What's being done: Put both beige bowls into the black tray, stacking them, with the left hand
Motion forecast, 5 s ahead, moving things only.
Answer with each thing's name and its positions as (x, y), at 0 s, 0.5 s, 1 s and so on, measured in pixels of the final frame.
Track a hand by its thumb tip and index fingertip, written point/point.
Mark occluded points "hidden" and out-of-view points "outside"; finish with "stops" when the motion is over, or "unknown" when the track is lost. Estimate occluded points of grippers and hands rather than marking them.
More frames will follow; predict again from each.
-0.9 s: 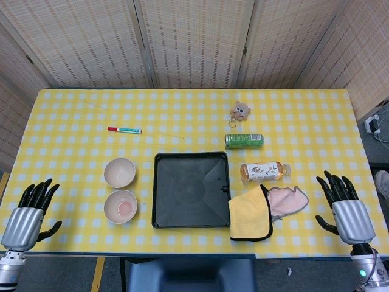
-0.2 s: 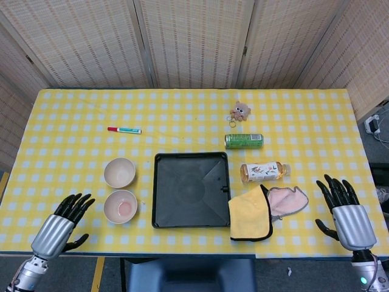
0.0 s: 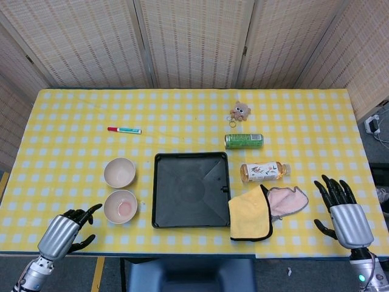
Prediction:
beige bowl with pink sticker: (120, 207) (120, 207) (120, 207) (121, 207) (127, 206) (138, 206) (162, 201) (176, 190) (182, 186) stops
left robot hand: (94, 235)/(101, 205) (105, 230)/(105, 220) (114, 227)/(115, 215) (119, 227)/(121, 219) (122, 225)/(123, 220) (131, 224)/(132, 221) (153, 219)/(154, 215) (166, 208)/(169, 203) (175, 203)/(181, 186) (157, 195)/(162, 179) (137, 189)/(140, 178)
right robot hand: (315, 220)/(315, 181) (319, 217)/(320, 178) (318, 215)/(320, 177) (317, 218)/(317, 178) (318, 217)/(318, 178) (318, 217)/(319, 178) (319, 219)/(320, 179) (327, 217)/(329, 177) (331, 214)/(335, 174) (330, 214)/(334, 174) (327, 214)/(330, 175)

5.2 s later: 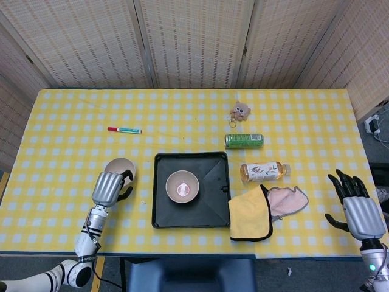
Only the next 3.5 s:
plain beige bowl: (120, 173) (122, 172) (130, 171) (140, 174) (163, 183) (177, 188) (180, 187) (181, 186)
left robot hand: (131, 187)/(132, 179) (125, 187)/(126, 180) (126, 188)/(127, 184) (136, 192)/(137, 188) (156, 202)/(158, 197) (167, 204)/(171, 199) (170, 203)/(174, 197) (171, 202)/(176, 194)

